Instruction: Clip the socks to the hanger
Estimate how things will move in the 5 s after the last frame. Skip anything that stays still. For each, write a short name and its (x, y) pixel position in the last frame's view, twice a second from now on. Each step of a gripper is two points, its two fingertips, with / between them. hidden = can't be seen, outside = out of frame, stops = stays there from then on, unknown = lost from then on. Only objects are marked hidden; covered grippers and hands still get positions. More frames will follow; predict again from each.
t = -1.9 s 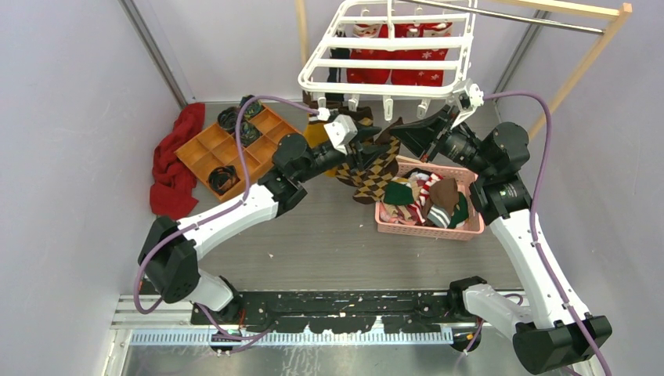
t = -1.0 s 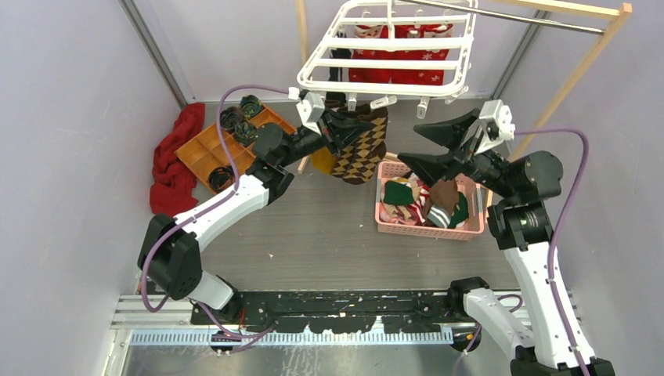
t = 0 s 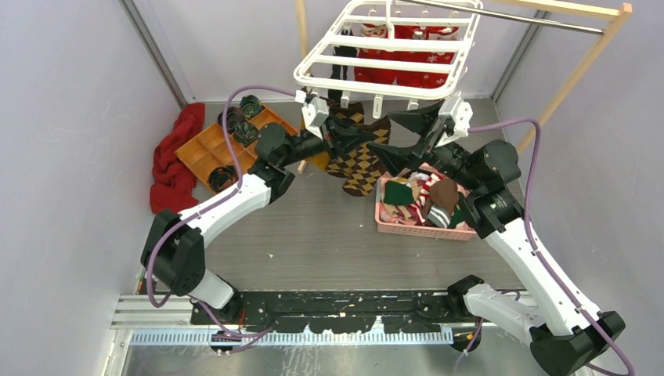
brown and yellow argyle sock: (368, 157) (363, 156) (361, 155) (360, 154) (360, 153) (360, 153) (360, 153) (359, 154) (355, 155) stops
robot's left gripper: (373, 132)/(373, 133) (369, 129)/(369, 130) (368, 130)/(368, 131) (368, 128)/(368, 129) (368, 126)/(368, 127) (369, 126)/(369, 127) (369, 126)/(369, 126) (367, 130)/(367, 131) (362, 126)/(362, 127) (360, 122)/(360, 123) (359, 130)/(359, 130)
robot's right gripper: (368, 142)/(388, 113) (364, 132)/(386, 107) (362, 122)/(386, 99) (360, 110)/(384, 91) (361, 104)/(382, 88) (361, 98)/(377, 86) (365, 94)/(371, 90) (364, 96)/(369, 92) (362, 99)/(368, 94) stops

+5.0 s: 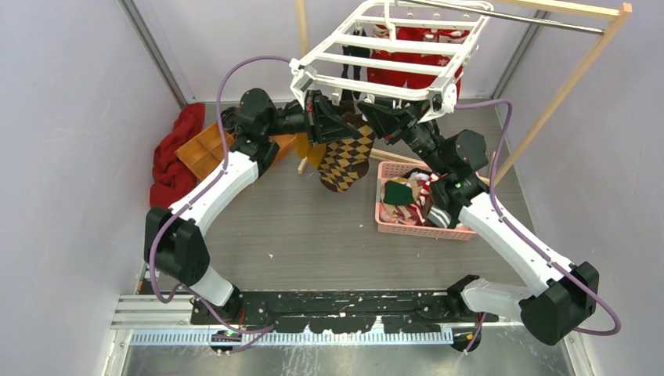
brown and yellow argyle sock: (350, 156) (350, 164) (355, 157) (355, 158) (352, 165) (353, 163) (353, 164) (354, 167) (356, 168) (356, 170) (353, 177)
robot's left gripper: (359, 131)/(359, 131) (359, 133)/(359, 133) (361, 129)/(361, 130) (361, 132)/(361, 132) (358, 142)/(358, 142) (360, 142)/(360, 142) (359, 142)/(359, 142) (361, 149)/(361, 149) (363, 150)/(363, 150) (363, 148)/(363, 149) (358, 163)/(358, 164)

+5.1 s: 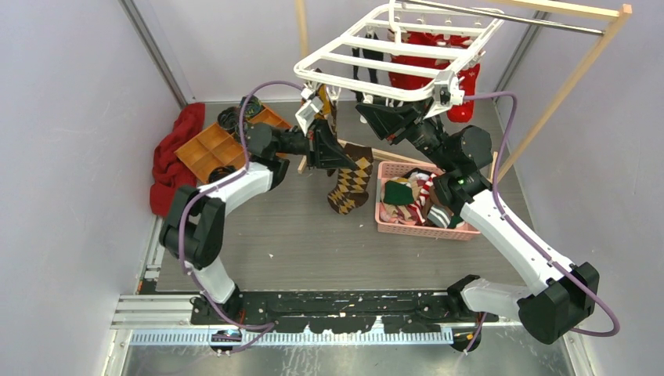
brown and yellow argyle sock: (352, 179) (346, 173) (351, 159) (353, 159) (356, 160) (355, 163) (355, 161) (355, 159) (355, 157) (354, 155) (351, 149)
robot's left gripper: (356, 163)/(356, 164) (352, 149)/(352, 150) (356, 143)/(356, 144) (361, 142)/(361, 143) (362, 139)/(362, 140) (363, 137)/(362, 138) (362, 135)/(361, 136) (359, 132)/(359, 133) (361, 129)/(360, 130) (361, 125)/(361, 126) (357, 120)/(357, 121)
robot's right gripper: (358, 104)/(361, 99) (358, 104)/(361, 99) (357, 104)/(360, 99) (356, 104)/(359, 99) (355, 105)/(358, 99) (354, 106)/(357, 100) (354, 107)/(357, 101) (353, 109)/(356, 103) (354, 108)/(356, 102) (353, 110)/(357, 102) (347, 127)/(356, 104)

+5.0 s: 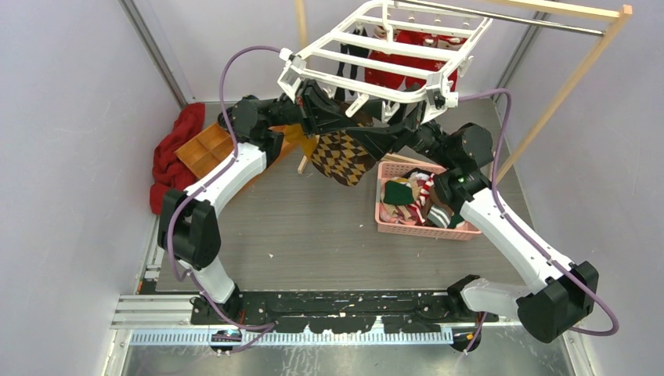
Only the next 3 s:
robot's left gripper: (357, 120)/(356, 121) (354, 120)/(354, 121) (352, 119)/(350, 128) (328, 131)/(331, 147) (295, 163)/(311, 174) (252, 171)/(278, 171) (246, 176)/(274, 170)
robot's right gripper: (347, 128)/(357, 104) (358, 138)/(371, 108) (365, 154)/(378, 124) (378, 186)/(391, 155) (418, 180)/(449, 168) (474, 163)/(511, 175) (488, 145)/(525, 160)

